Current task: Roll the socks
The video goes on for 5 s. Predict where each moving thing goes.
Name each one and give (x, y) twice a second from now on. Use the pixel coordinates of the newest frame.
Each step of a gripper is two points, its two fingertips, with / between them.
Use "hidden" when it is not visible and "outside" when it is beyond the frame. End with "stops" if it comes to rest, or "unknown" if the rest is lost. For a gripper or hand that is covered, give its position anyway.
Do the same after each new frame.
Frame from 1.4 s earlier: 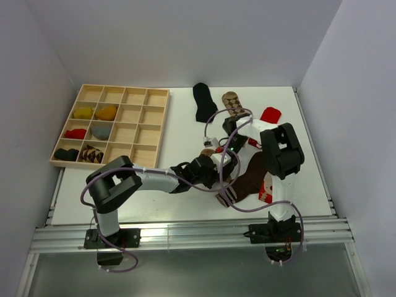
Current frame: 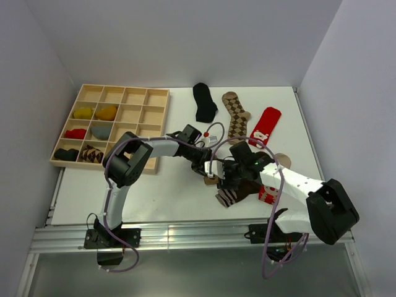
robot's left gripper: (213, 179)/(214, 179) (213, 180)/(214, 179) (208, 177)/(212, 176) (189, 162)/(195, 162) (198, 165)/(208, 170) (209, 170)/(216, 178) (218, 174)/(218, 174) (214, 170)/(215, 171) (214, 172)/(214, 172) stops
robot's right gripper: (222, 185)/(221, 171) (218, 182)/(218, 175) (218, 179)/(218, 176) (220, 177)/(219, 174) (220, 175)/(220, 173) (221, 176)/(221, 174) (223, 177)/(224, 173) (230, 157)/(234, 152) (234, 164)/(239, 154) (222, 180)/(223, 167) (219, 181)/(219, 168)

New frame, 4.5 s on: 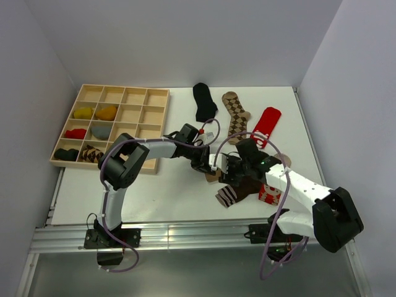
robot's left gripper: (214, 175)/(214, 175) (213, 175)/(214, 175) (207, 173)/(211, 172) (187, 161)/(193, 162) (205, 171)/(212, 177) (209, 169)/(216, 176) (214, 172)/(215, 173) stops
robot's right gripper: (222, 180)/(223, 167) (219, 181)/(219, 168) (218, 175)/(218, 171) (221, 176)/(220, 172) (221, 175)/(221, 172) (222, 175)/(222, 172) (223, 176)/(223, 172) (226, 169)/(229, 161) (233, 167)/(237, 156) (229, 178)/(230, 164) (227, 177)/(229, 164)

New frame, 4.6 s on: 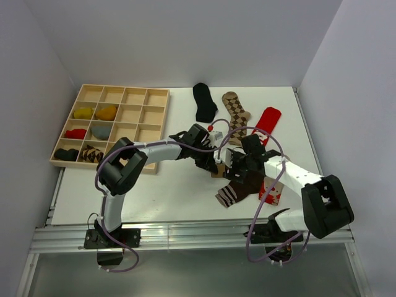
tan sock: (218, 170) (218, 170) (216, 170) (215, 166) (216, 163) (218, 163) (220, 162) (223, 162) (225, 160) (210, 149) hidden
robot's left gripper: (216, 173)/(217, 173) (216, 173)/(217, 173) (210, 171)/(213, 172) (196, 164)/(202, 167) (207, 169)/(214, 178) (213, 163)/(219, 173) (219, 166)/(219, 167) (220, 166)/(220, 166) (215, 164)/(216, 165) (202, 156)/(202, 157) (165, 132)/(166, 132)
robot's right gripper: (228, 178)/(229, 164) (227, 175)/(228, 166) (225, 172)/(225, 168) (224, 169)/(224, 166) (224, 169)/(224, 166) (227, 169)/(228, 167) (230, 170)/(231, 167) (230, 169)/(231, 164) (234, 147)/(238, 142) (239, 139)/(244, 134) (240, 137)/(245, 132)

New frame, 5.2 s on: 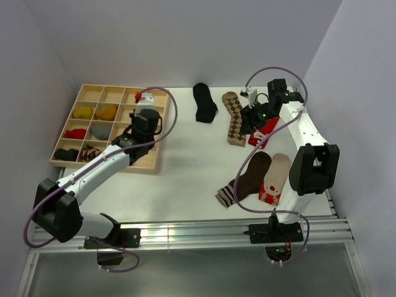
dark brown sock with striped cuff: (246, 181) (246, 181) (246, 181) (246, 181) (246, 181) (246, 181) (246, 181) (246, 181) (245, 181) (235, 178) (215, 167)
robot's left gripper: (140, 122)/(141, 122) (115, 106)/(115, 105) (126, 114)/(126, 114) (133, 119)/(134, 119) (131, 119)/(133, 119) (130, 120)/(138, 118) (125, 112)/(135, 110) (152, 115)/(162, 114) (153, 117)/(163, 116) (151, 118)/(161, 117) (149, 119)/(159, 118)
robot's right gripper: (240, 133)/(246, 127) (242, 129)/(248, 123) (242, 130)/(249, 125) (242, 132)/(249, 126) (243, 133)/(249, 128) (244, 134)/(251, 128) (245, 135)/(253, 129) (253, 163)/(260, 157) (252, 176)/(259, 169) (237, 175)/(241, 167) (207, 157)/(209, 147)

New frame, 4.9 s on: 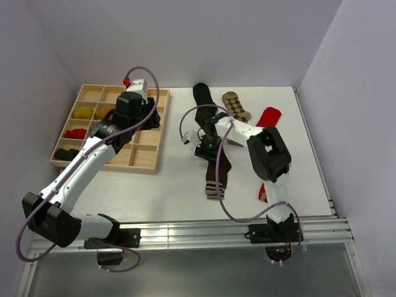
dark brown sock with striped cuff: (217, 169) (210, 160) (209, 157) (209, 157) (209, 157) (209, 155) stops
robot's left gripper: (149, 118)/(159, 117) (157, 131)/(167, 131) (195, 158)/(202, 166) (209, 179)/(214, 189) (207, 181)/(212, 190) (215, 182)/(215, 182) (215, 175)/(215, 175) stops
robot's right gripper: (213, 163)/(215, 153) (205, 155)/(207, 145) (225, 127)/(231, 117) (241, 142)/(248, 135) (244, 143)/(250, 135) (243, 145)/(249, 137) (242, 156)/(246, 146) (230, 176)/(230, 165) (221, 176)/(221, 164) (216, 175)/(216, 166) (216, 173)/(216, 173)

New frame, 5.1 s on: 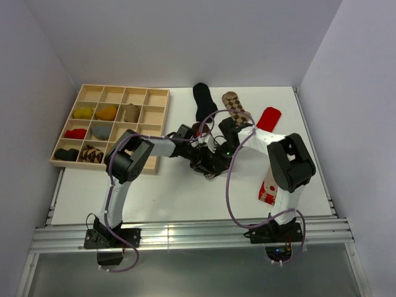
dark brown sock with striped cuff: (208, 152) (207, 150) (201, 145) (201, 145) (201, 145) (201, 145) (203, 152) (205, 156) (207, 158) stops
robot's left gripper: (213, 175)/(215, 174) (208, 165)/(212, 165) (210, 167)/(217, 173) (207, 160)/(215, 166) (212, 161)/(219, 166) (214, 164)/(214, 164) (212, 169)/(212, 169) (209, 175)/(209, 175) (208, 178)/(208, 178) stops
robot's right gripper: (217, 172)/(217, 172) (223, 164)/(223, 164) (222, 164)/(222, 164) (222, 165)/(222, 165) (222, 165)/(222, 165) (221, 165)/(221, 165) (225, 152)/(229, 147) (230, 175)/(232, 165) (220, 185)/(219, 174) (213, 186)/(211, 176) (212, 181)/(211, 180)

